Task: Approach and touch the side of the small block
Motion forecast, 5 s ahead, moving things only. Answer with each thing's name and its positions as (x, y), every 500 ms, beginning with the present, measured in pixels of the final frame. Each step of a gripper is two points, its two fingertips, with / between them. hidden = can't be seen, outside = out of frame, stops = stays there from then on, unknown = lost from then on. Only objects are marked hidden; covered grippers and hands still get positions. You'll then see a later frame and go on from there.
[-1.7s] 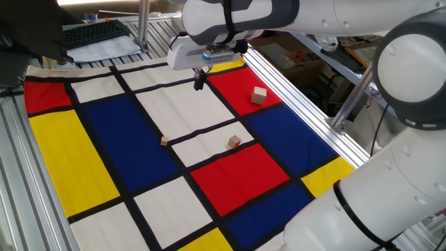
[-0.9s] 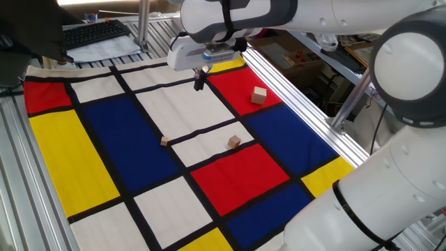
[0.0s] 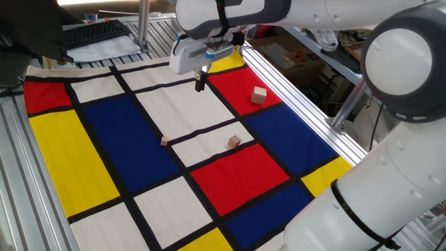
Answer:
gripper: (200, 90)/(200, 90) (200, 89)/(200, 89) (200, 90)/(200, 90) (200, 89)/(200, 89) (200, 90)/(200, 90) (200, 90)/(200, 90) (200, 89)/(200, 89) (206, 90)/(206, 90) (210, 94)/(210, 94) (214, 109)/(214, 109) (214, 122)/(214, 122)

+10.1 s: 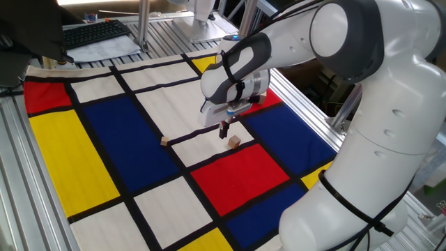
gripper: (223, 137)/(223, 137) (223, 137)/(223, 137) (227, 138)/(227, 138) (229, 140)/(229, 140) (228, 142)/(228, 142) (229, 143)/(229, 143) (229, 143)/(229, 143) (229, 143)/(229, 143) (228, 145)/(228, 145) stops

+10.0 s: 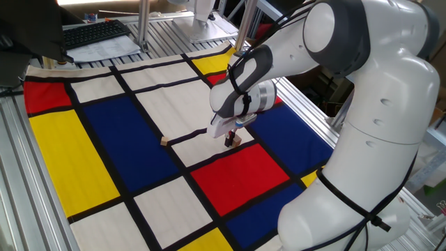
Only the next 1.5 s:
gripper: (228, 145)/(228, 145) (228, 145)/(228, 145) (227, 143)/(227, 143) (228, 136)/(228, 136)

